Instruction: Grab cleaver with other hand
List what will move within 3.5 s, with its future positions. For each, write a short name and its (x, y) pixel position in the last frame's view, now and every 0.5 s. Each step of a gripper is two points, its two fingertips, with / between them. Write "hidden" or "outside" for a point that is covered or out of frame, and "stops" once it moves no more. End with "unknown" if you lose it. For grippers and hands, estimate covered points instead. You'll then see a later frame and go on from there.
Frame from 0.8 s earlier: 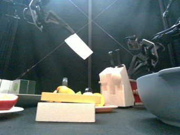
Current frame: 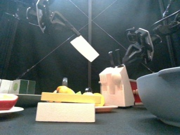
toy cleaver with pale blade and black handle: (83, 47) (85, 42) (86, 44) (89, 33) (90, 35) (91, 34) (90, 26) (88, 19)
left gripper: (73, 30)/(74, 28) (75, 26)/(76, 24) (76, 27)/(78, 26) (76, 14)/(78, 12) (76, 18)/(77, 16) (75, 19)/(76, 17) (72, 13)/(73, 11) (68, 7)/(70, 5)
right gripper: (123, 62)/(124, 64) (122, 60)/(124, 63) (122, 60)/(124, 63) (121, 59)/(123, 61) (126, 46)/(128, 47) (126, 34)/(129, 35) (111, 21)/(115, 28) (101, 16)/(104, 29)

